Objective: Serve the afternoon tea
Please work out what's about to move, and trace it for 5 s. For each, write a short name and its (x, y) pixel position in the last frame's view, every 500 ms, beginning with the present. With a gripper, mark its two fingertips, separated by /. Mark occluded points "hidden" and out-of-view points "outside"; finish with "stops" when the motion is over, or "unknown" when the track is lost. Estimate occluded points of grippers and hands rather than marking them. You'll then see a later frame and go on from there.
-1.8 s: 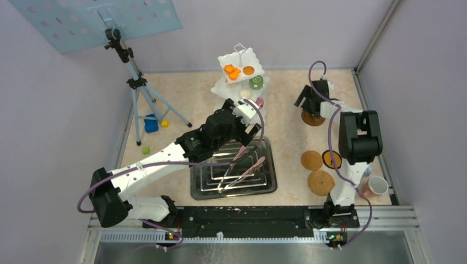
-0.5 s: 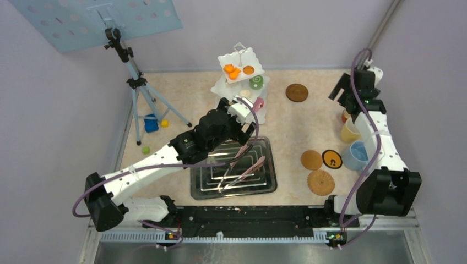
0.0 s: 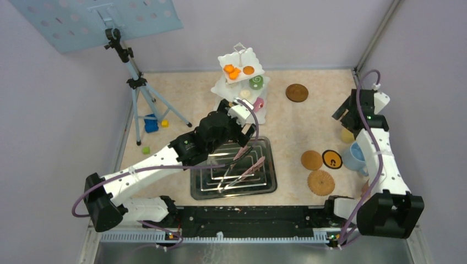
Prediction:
blue mug: (357, 157) (356, 157) (355, 158) (355, 162) (342, 120) (328, 77) (305, 75) (299, 84) stops
robot's right gripper: (341, 117)/(359, 131) (348, 126)/(367, 139) (344, 144)/(355, 152) (353, 149)/(354, 150) (371, 139)/(372, 139) (331, 68)/(332, 68) (297, 68)/(297, 68) (289, 83)/(289, 83) (292, 87)/(292, 87) stops

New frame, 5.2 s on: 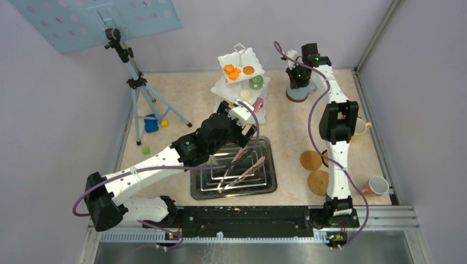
light wooden coaster: (312, 160) (312, 160) (312, 160) (312, 160) (306, 143) (300, 126) (298, 118) stops
yellow mug: (354, 130) (354, 130) (354, 130) (354, 130) hidden hidden hidden hidden (354, 130) (353, 132) (331, 110)
robot's right gripper: (292, 87)/(292, 87) (288, 85)/(298, 78) (295, 97)/(314, 97) (299, 157)/(312, 163) (295, 139)/(306, 144) (293, 113)/(302, 118) (295, 107)/(305, 112) (313, 83)/(333, 86) (339, 113)/(355, 117) (342, 126)/(346, 127) (336, 110)/(337, 110)

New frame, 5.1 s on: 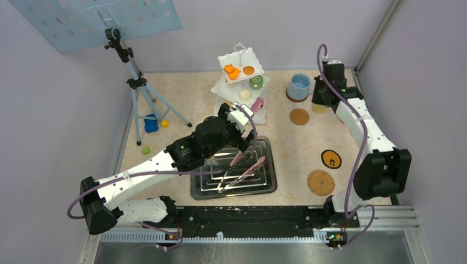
yellow mug: (323, 102) (301, 106) (300, 105) (301, 110) stops
black-rimmed orange coaster: (331, 159) (331, 159) (331, 159) (331, 159) (331, 159) (331, 159) (331, 159) (328, 156) (319, 149) (310, 141) (303, 136)
robot's right gripper: (316, 99)/(318, 99) (295, 99)/(296, 100) (294, 100)/(295, 100) (294, 103)/(295, 103) (293, 103)/(297, 104) (296, 90)/(317, 93) (326, 148)/(344, 160) (325, 153)/(338, 167) (303, 133)/(316, 144) (311, 127)/(322, 136) (302, 128)/(312, 134)

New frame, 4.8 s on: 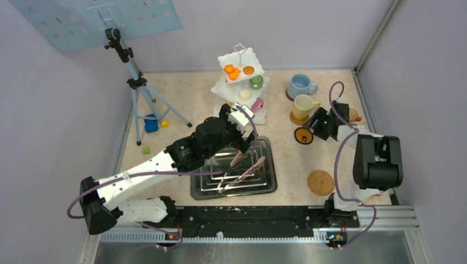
small orange cup: (350, 116) (350, 116) (350, 116) (344, 119) (328, 125) (311, 129) (304, 131) stops
large woven coaster: (321, 182) (321, 182) (321, 182) (321, 182) (321, 182) (321, 182) (321, 182) (321, 182) (321, 182) (321, 182) (312, 166)
robot's right gripper: (303, 126)/(313, 132) (323, 109)/(337, 115) (334, 109)/(346, 112) (340, 117)/(341, 117) (313, 126)/(313, 126) (301, 131)/(302, 131) (298, 132)/(298, 132) (295, 134)/(297, 133) (297, 126)/(308, 126) (312, 171)/(320, 178) (303, 158)/(310, 165)

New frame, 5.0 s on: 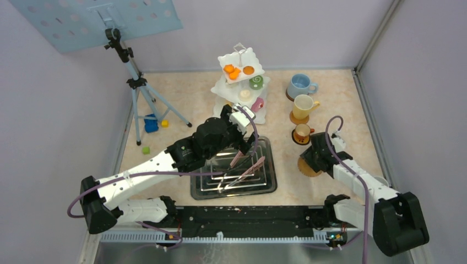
pink mug with white interior: (375, 187) (375, 187) (375, 187) (375, 187) hidden (371, 168) (328, 138) (317, 145) (313, 148) stops
robot's right gripper: (303, 157)/(309, 163) (301, 147)/(309, 153) (354, 142)/(364, 160) (383, 163)/(384, 183) (377, 169)/(376, 184) (372, 157)/(372, 159) (313, 135)/(314, 135) (308, 152)/(308, 151) (305, 155)/(306, 154) (304, 157)/(304, 156) (300, 163)/(309, 145)

